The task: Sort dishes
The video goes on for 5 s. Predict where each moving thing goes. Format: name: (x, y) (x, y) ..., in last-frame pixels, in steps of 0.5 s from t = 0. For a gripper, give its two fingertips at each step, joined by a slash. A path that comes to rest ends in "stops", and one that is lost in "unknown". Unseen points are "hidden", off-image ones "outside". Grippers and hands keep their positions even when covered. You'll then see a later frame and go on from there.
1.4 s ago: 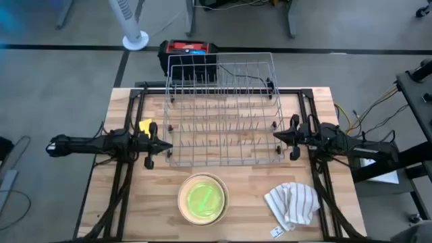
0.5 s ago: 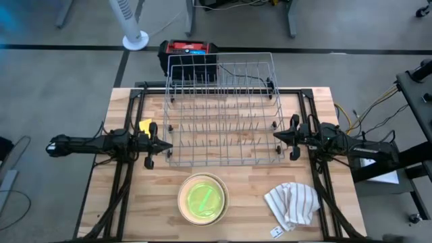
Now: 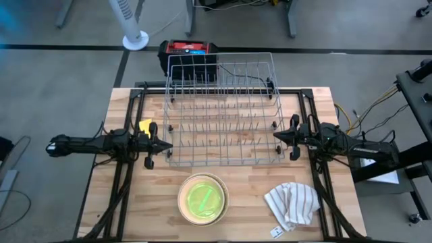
robot's left gripper: (173, 147)/(173, 147) (173, 147)/(173, 147) (173, 147)/(173, 147) (173, 147)/(173, 147) (173, 147)/(173, 147) (168, 141)/(168, 141) (161, 139)/(161, 139) (174, 144)/(174, 144) (184, 166)/(184, 166) (192, 174)/(192, 174) (196, 181)/(196, 181)
robot's right gripper: (273, 134)/(273, 134) (273, 134)/(273, 134) (273, 134)/(273, 134) (273, 134)/(273, 134) (273, 133)/(273, 133) (275, 130)/(275, 130) (279, 127)/(279, 127) (282, 125)/(282, 125) (287, 134)/(287, 134) (275, 153)/(275, 153) (265, 147)/(265, 147)

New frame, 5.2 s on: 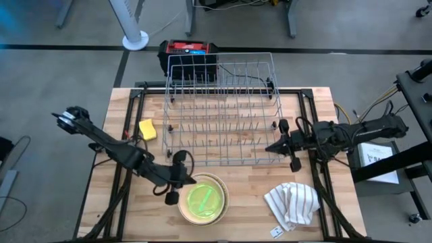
robot's left gripper: (196, 183)/(196, 183) (188, 193)/(188, 193) (189, 192)/(189, 192) (173, 196)/(173, 196) (174, 200)/(174, 200) (178, 204)/(178, 204) (182, 211)/(182, 211) (189, 210)/(189, 210) (190, 206)/(190, 206) (186, 204)/(187, 205) (184, 202)/(187, 204)

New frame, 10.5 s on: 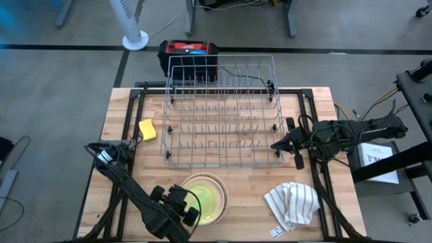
translucent green dish: (198, 202) (197, 202) (202, 204) (204, 186) (204, 156) (194, 111) (182, 76) (177, 66) (173, 66) (173, 71) (173, 75)
robot's left gripper: (181, 197)/(182, 198) (183, 194)/(183, 194) (188, 194)/(188, 194) (192, 182)/(192, 182) (190, 146)/(190, 146) (176, 94)/(176, 94) (163, 66)/(163, 66) (158, 57)/(158, 57) (161, 58)/(161, 58) (167, 61)/(167, 61) (170, 63)/(170, 63)

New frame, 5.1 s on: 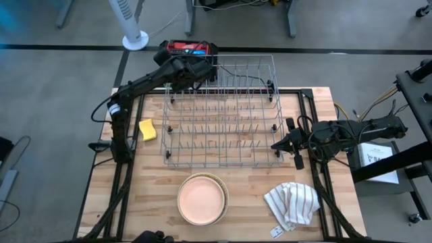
translucent green dish: (173, 76) (173, 76) (173, 76) (173, 76) (173, 77) (173, 82) (173, 85) stops
robot's left gripper: (170, 63)/(170, 63) (170, 63)/(170, 63) (170, 64)/(170, 64) (170, 63)/(170, 63) (170, 64)/(170, 64) (169, 70)/(169, 70) (170, 73)/(170, 73) (171, 76)/(171, 76) (173, 80)/(173, 80) (172, 78)/(176, 82) (176, 80)/(180, 84)

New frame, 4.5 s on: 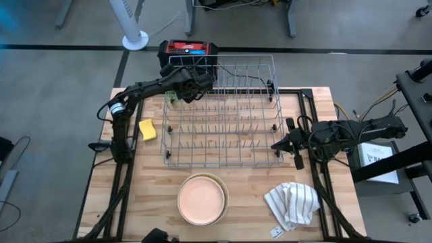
robot's left gripper: (172, 78)/(176, 82) (176, 80)/(180, 84) (206, 103)/(210, 110) (197, 182)/(198, 190) (181, 197)/(182, 205) (173, 200)/(175, 206) (164, 197)/(165, 203) (165, 194)/(165, 200) (169, 195)/(170, 201) (172, 192)/(174, 197) (176, 194)/(177, 199)
robot's right gripper: (271, 148)/(271, 148) (271, 148)/(271, 148) (270, 147)/(270, 147) (267, 147)/(267, 147) (264, 165)/(264, 165) (278, 180)/(278, 180) (263, 205)/(263, 205) (234, 212)/(234, 212) (218, 205)/(218, 205) (215, 203)/(215, 203) (214, 194)/(214, 193)

